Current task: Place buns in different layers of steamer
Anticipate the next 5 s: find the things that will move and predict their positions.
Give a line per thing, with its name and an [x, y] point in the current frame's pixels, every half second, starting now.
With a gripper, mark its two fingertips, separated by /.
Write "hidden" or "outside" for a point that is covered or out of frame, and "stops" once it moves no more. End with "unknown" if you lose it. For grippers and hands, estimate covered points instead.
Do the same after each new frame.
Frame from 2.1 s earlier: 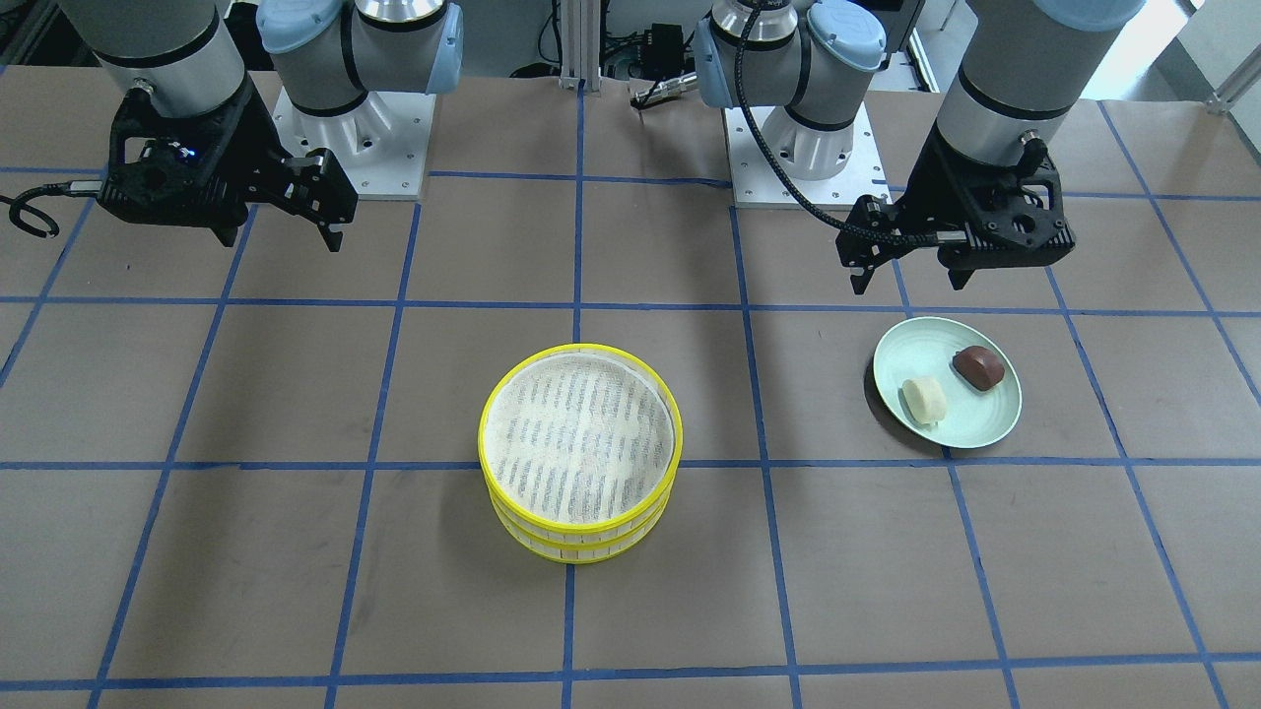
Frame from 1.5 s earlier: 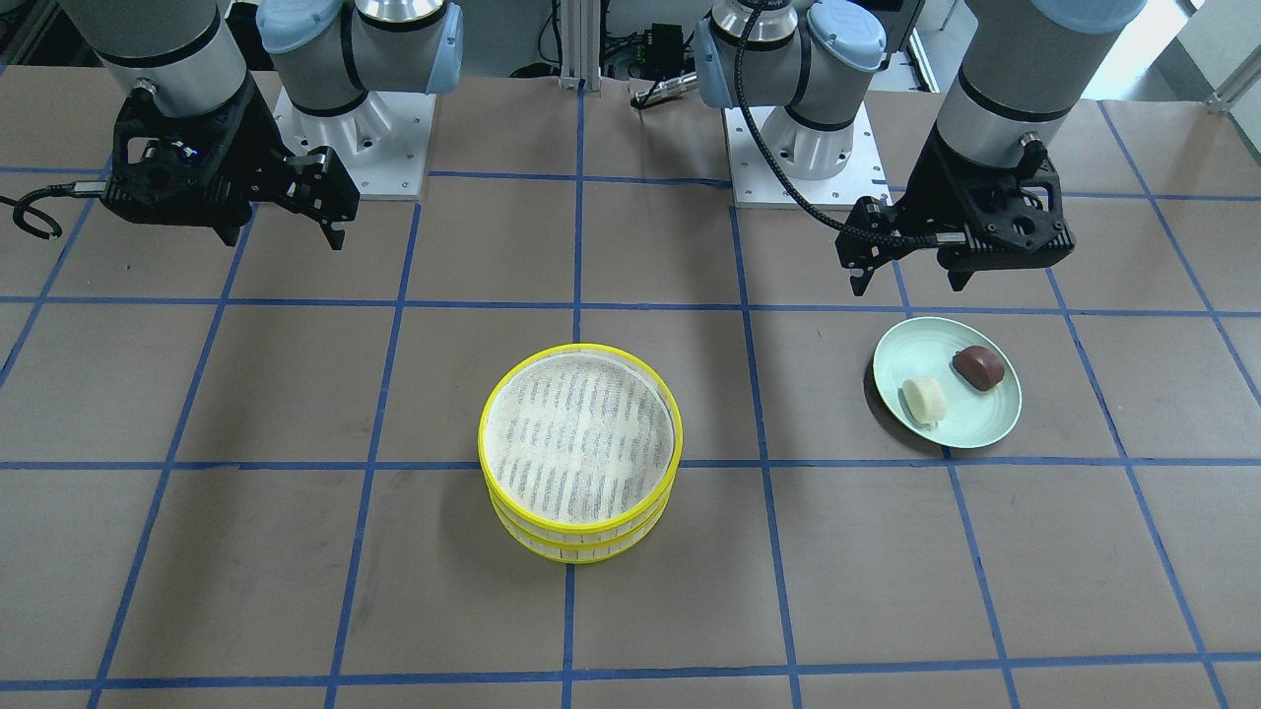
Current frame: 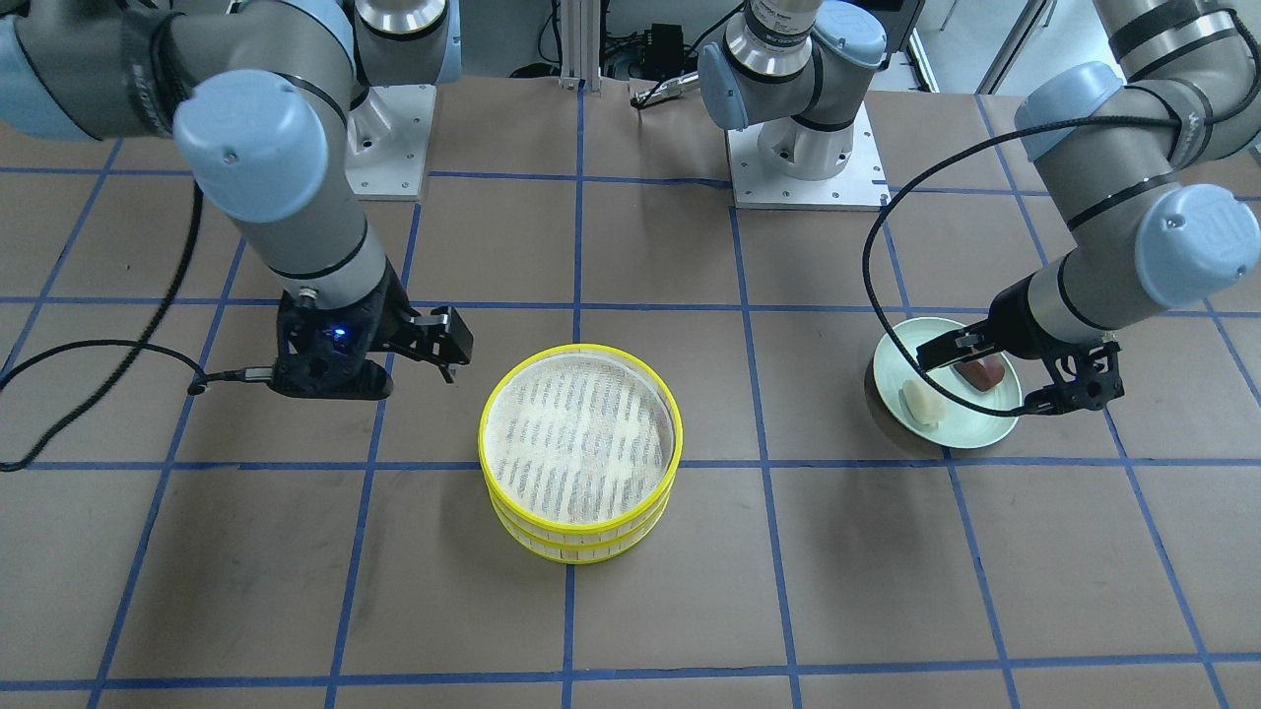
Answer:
yellow-rimmed steamer tier: [581, 445] [581, 445] [581, 445] [581, 445] [581, 447] [581, 450] [544, 420] [493, 378] [443, 337] [391, 332] [363, 328]
white bun: [922, 402] [922, 402] [922, 402] [922, 402] [921, 400] [920, 398] [926, 401] [934, 404] [942, 408] [843, 414] [761, 430]
robot's left gripper: [988, 345]/[923, 363] [975, 367]/[912, 385] [959, 382]/[898, 399] [951, 388]/[894, 404] [960, 392]/[902, 407] [954, 393]/[906, 405] [945, 397]/[937, 399] [974, 388]/[968, 390] [945, 392]/[940, 394] [862, 403]/[856, 404] [751, 413]/[746, 414]
robot's right gripper: [445, 373]/[359, 370] [496, 417]/[417, 411] [503, 433]/[433, 424] [503, 433]/[463, 426] [495, 431]/[475, 427] [489, 427]/[481, 425] [490, 417]/[483, 415] [454, 363]/[447, 362] [345, 318]/[337, 317] [271, 311]/[263, 311] [257, 307]/[249, 307]

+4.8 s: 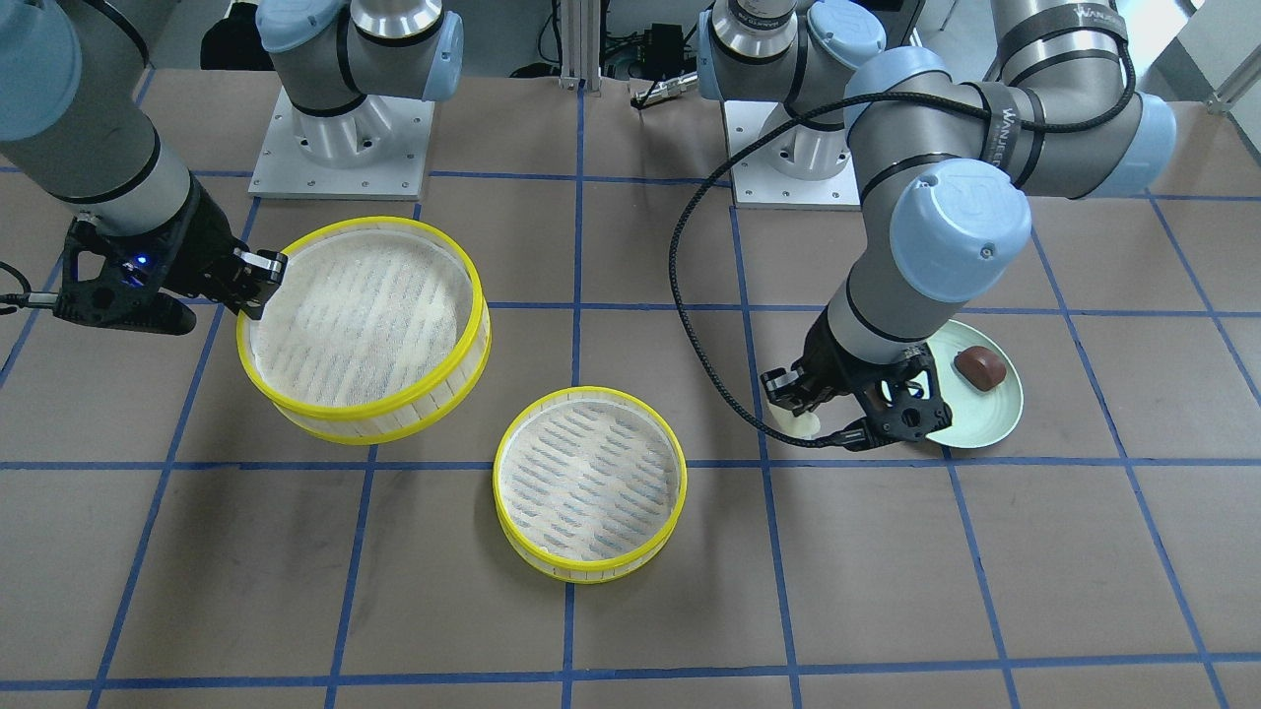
yellow-rimmed steamer tier: [365, 329] [361, 327] [358, 324] [356, 323] [355, 323] [375, 352] [422, 388] [550, 445] [567, 451] [584, 456] [593, 460]
white bun: [794, 418] [728, 443] [662, 468] [632, 481] [640, 483] [640, 483] [640, 483] hidden hidden hidden hidden
robot's left gripper: [807, 406]/[802, 407] [707, 424]/[702, 425] [624, 464]/[619, 465] [624, 469]/[599, 475] [649, 457]/[580, 473] [714, 428]/[639, 447] [879, 384]/[806, 409] [1009, 362]/[944, 392] [1033, 347]/[971, 376] [1011, 359]/[952, 386] [996, 365]/[942, 389]
robot's right gripper: [258, 310]/[250, 310] [257, 306]/[249, 305] [256, 305]/[247, 304] [249, 302]/[241, 301] [249, 302]/[241, 301] [253, 308]/[245, 307] [326, 356]/[318, 353] [453, 399]/[445, 396] [495, 411]/[488, 408] [498, 418]/[491, 415] [500, 425]/[493, 423]

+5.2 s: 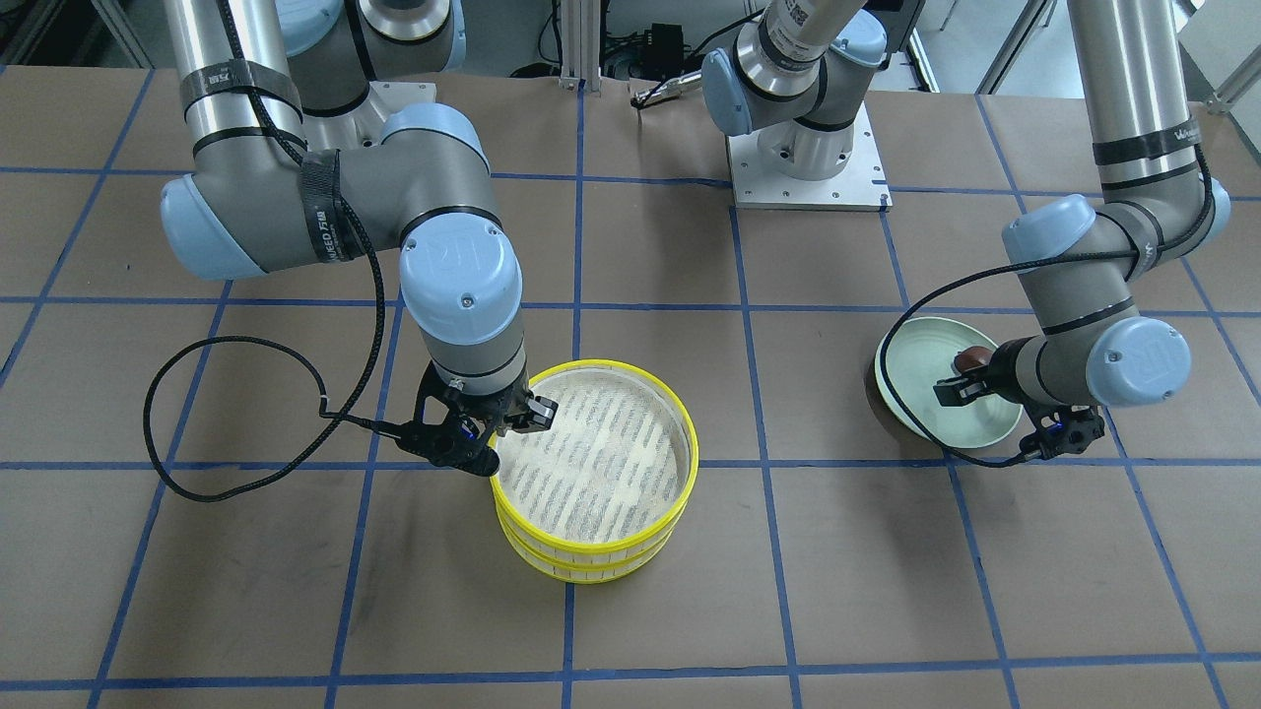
brown bun: [979, 366] [979, 366] [979, 366] [977, 369] [968, 377] [960, 386] [853, 391] [760, 422] [684, 462] [629, 491] [641, 485]
robot's left gripper: [997, 363]/[942, 387] [999, 358]/[947, 380] [997, 359]/[964, 372] [993, 366]/[989, 368] [1018, 368]/[1014, 369] [983, 371]/[979, 372] [859, 383]/[856, 385] [730, 391]/[727, 392] [623, 445]/[620, 446] [616, 455]/[594, 462] [650, 423]/[590, 444]
robot's right gripper: [500, 426]/[493, 424] [500, 426]/[492, 424] [504, 431]/[489, 426] [510, 429]/[463, 413] [420, 405]/[345, 379] [335, 321]/[245, 297] [333, 286]/[240, 266] [327, 279]/[233, 261] [327, 279]/[232, 261] [327, 280]/[232, 261] [313, 281]/[216, 260]

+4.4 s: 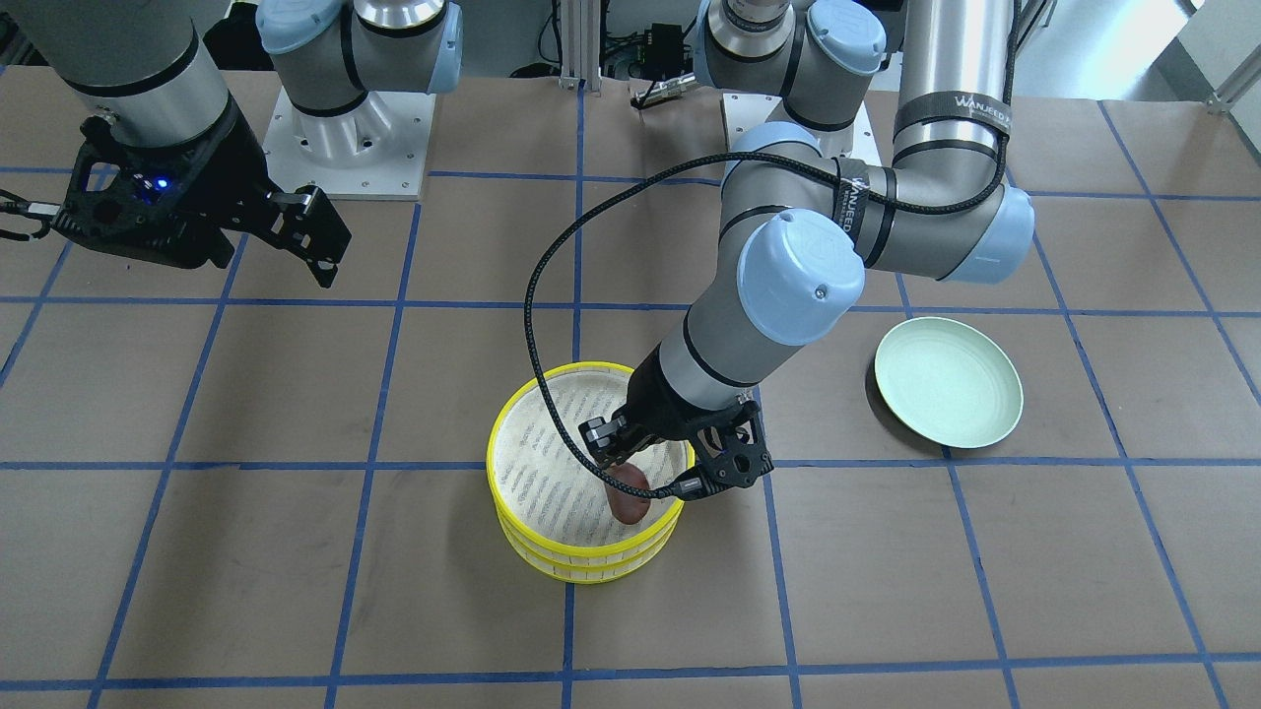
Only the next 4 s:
brown bun: [627, 492] [638, 487] [650, 481] stops
robot's left gripper: [611, 456]/[599, 460] [636, 435]/[584, 453] [711, 376]/[642, 394] [819, 327]/[739, 340] [908, 276]/[824, 296] [919, 261]/[833, 283] [918, 245]/[831, 266] stops

